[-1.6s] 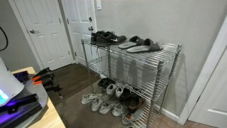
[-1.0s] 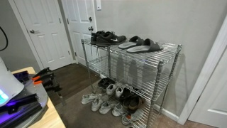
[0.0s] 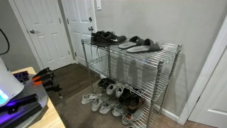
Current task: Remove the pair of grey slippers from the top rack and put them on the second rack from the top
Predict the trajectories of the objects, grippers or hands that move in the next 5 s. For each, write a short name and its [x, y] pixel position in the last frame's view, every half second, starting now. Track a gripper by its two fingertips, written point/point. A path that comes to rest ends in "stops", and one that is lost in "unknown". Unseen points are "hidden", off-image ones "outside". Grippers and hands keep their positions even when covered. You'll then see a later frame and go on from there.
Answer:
gripper: outside [91, 5]/[85, 3] [107, 3]/[101, 2] [126, 8]/[119, 8] [130, 10]/[124, 11] [131, 10]/[124, 11] [134, 28]/[128, 27] [135, 39]/[129, 37] [137, 41]/[131, 38] [141, 42]/[136, 39] [149, 39]/[143, 38]

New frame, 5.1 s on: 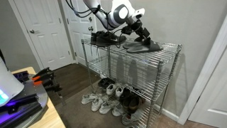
grey slipper: [145, 47] [145, 47] [145, 47] [145, 47] [145, 47] [146, 45] [146, 44] [147, 35] [148, 24] [150, 17] [152, 9]
grey slipper: [137, 43] [137, 43] [137, 43] [137, 43] [137, 43] [137, 42] [138, 41] [139, 34] [141, 26] [144, 25] [147, 23]
gripper: [149, 40]/[143, 38] [147, 43]/[142, 40] [144, 42]/[139, 40] [145, 42]/[139, 40] [147, 42]/[141, 40] [149, 43]/[146, 41] [149, 42]/[149, 42] [150, 32]/[149, 32] [151, 23]/[151, 23] [153, 21]/[153, 21] [159, 12]/[158, 13]

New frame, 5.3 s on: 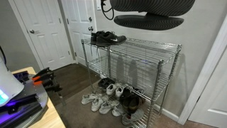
grey slipper: [153, 3] [137, 35] [129, 55] [128, 64] [129, 67] [129, 70] [126, 76] [120, 87] [117, 93] [115, 93] [114, 88]
grey slipper: [149, 20] [134, 48] [126, 65] [124, 69] [126, 70] [125, 71] [122, 77] [117, 85] [113, 88] [111, 88] [111, 83]
gripper: [158, 7]/[157, 9] [142, 43]/[141, 44] [134, 62]/[133, 63] [133, 69]/[133, 70] [134, 72]/[134, 73] [134, 72]/[134, 73] [130, 81]/[130, 81] [124, 91]/[123, 91] [121, 94]/[121, 94] [120, 94]/[119, 94] [119, 87]/[118, 86]

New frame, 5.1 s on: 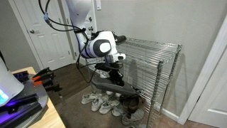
grey slipper: [114, 87] [115, 87] [118, 89] [118, 88] [117, 84] [117, 81] [122, 78] [126, 80] [131, 82] [134, 83] [135, 84]
grey slipper: [111, 82] [112, 82] [115, 84] [115, 84] [113, 79] [114, 76] [118, 75] [121, 76] [125, 77] [128, 78] [129, 79]
gripper: [119, 86]/[118, 86] [119, 85]/[118, 85] [123, 87]/[122, 87] [123, 86]/[123, 86] [122, 81]/[121, 80] [122, 76]/[121, 76] [125, 74]/[125, 74] [129, 74]/[128, 74] [135, 75]/[134, 75] [136, 79]/[136, 79] [140, 79]/[140, 79]

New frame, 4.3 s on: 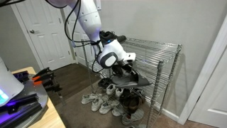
grey slipper: [134, 83] [135, 83] [136, 84] [137, 85] [138, 84] [138, 85] [139, 86] [139, 87] [140, 88] [143, 87] [145, 87]
grey slipper: [128, 78] [129, 79] [130, 80] [131, 80] [132, 80] [133, 81] [133, 81] [133, 82] [134, 83] [137, 83] [139, 83]
gripper: [137, 78]/[136, 77] [138, 79]/[138, 79] [140, 81]/[139, 80] [142, 79]/[141, 79] [143, 79]/[142, 78] [143, 79]/[142, 79] [142, 82]/[142, 81] [141, 85]/[140, 85] [143, 82]/[143, 82] [146, 81]/[146, 80] [145, 79]/[144, 79]

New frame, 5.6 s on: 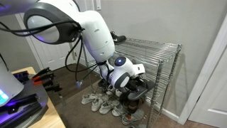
grey slipper: [142, 90] [139, 91] [138, 90] [137, 88] [135, 88] [136, 84] [139, 84] [141, 88] stops
grey slipper: [134, 87] [132, 87] [130, 86] [129, 85] [128, 85] [128, 82] [131, 81] [133, 85] stops
gripper: [141, 82]/[140, 81] [138, 82]/[137, 81] [135, 81]/[135, 80] [137, 78]/[136, 77] [134, 78]/[133, 78] [134, 75]/[133, 75] [138, 75]/[137, 75] [140, 79]/[140, 79] [140, 80]/[139, 80] [138, 79]/[137, 79] [138, 79]/[135, 78]

